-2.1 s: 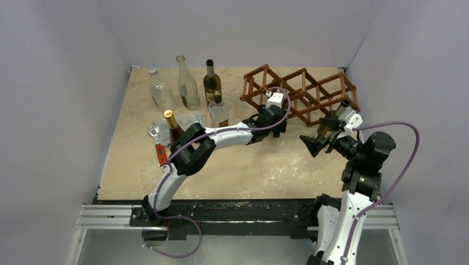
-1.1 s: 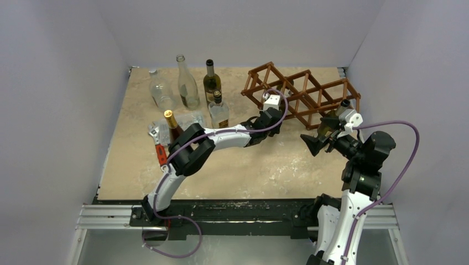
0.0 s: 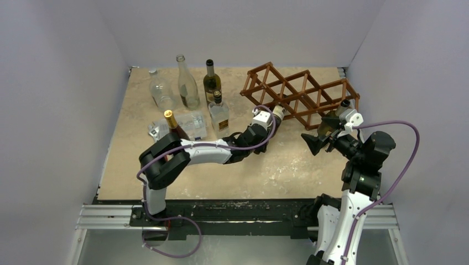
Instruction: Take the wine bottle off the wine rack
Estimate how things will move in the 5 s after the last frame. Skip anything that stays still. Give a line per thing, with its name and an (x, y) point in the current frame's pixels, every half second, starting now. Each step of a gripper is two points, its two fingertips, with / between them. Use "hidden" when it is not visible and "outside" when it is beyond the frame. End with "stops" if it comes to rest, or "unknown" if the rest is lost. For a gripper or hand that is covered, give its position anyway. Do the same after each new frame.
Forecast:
dark wine bottle with white label: (274, 122) (271, 127) (270, 129) (270, 129) (269, 133) (262, 141) (258, 152) (254, 163) (257, 168) (262, 170) (267, 169)
robot's left gripper: (262, 138)/(267, 140) (257, 145)/(263, 147) (255, 148)/(260, 150) (255, 149)/(261, 151) (253, 153)/(259, 156) (245, 161)/(250, 164) (237, 172)/(241, 175) (231, 180)/(236, 183) (235, 186)/(240, 188) (246, 183)/(250, 185) (253, 181)/(257, 182)
robot's right gripper: (303, 132)/(322, 118) (303, 132)/(323, 117) (304, 131)/(324, 117) (304, 131)/(325, 117) (304, 131)/(325, 117) (304, 133)/(324, 118) (301, 140)/(317, 123) (299, 145)/(310, 124) (278, 163)/(277, 137) (270, 180)/(262, 156) (267, 184)/(258, 162)

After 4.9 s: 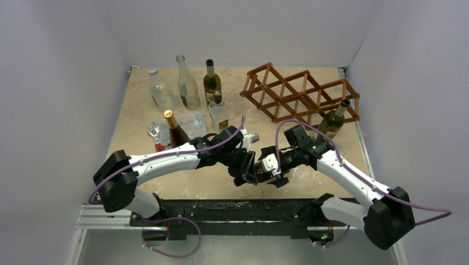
dark wine bottle with white label: (267, 169) (270, 168) (271, 168) (271, 168) (271, 166) (271, 164) (271, 163) (270, 163) (265, 162) (239, 159) (221, 144)
robot's left gripper: (252, 182)/(257, 183) (254, 180)/(258, 181) (252, 172)/(262, 175) (234, 159)/(245, 170) (233, 156)/(240, 176) (249, 150)/(257, 176) (258, 146)/(266, 164) (265, 151)/(267, 156) (260, 150)/(263, 156) (239, 144)/(242, 150) (220, 124)/(225, 128)
robot's right gripper: (267, 183)/(258, 161) (266, 180)/(258, 162) (266, 182)/(258, 164) (267, 183)/(260, 164) (266, 178)/(260, 159) (265, 177)/(260, 158) (266, 177)/(260, 158) (266, 175)/(260, 156) (266, 177)/(260, 154) (271, 172)/(266, 147) (273, 170)/(270, 145)

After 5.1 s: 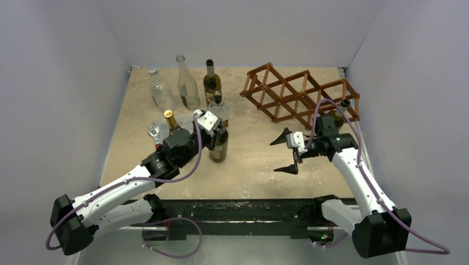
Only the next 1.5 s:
robot's left gripper: (219, 122)/(224, 126) (204, 109)/(226, 122) (161, 92)/(188, 108) (146, 102)/(175, 114)
robot's right gripper: (273, 170)/(270, 145) (275, 167)/(274, 142) (289, 114)/(307, 91) (312, 85)/(342, 71)

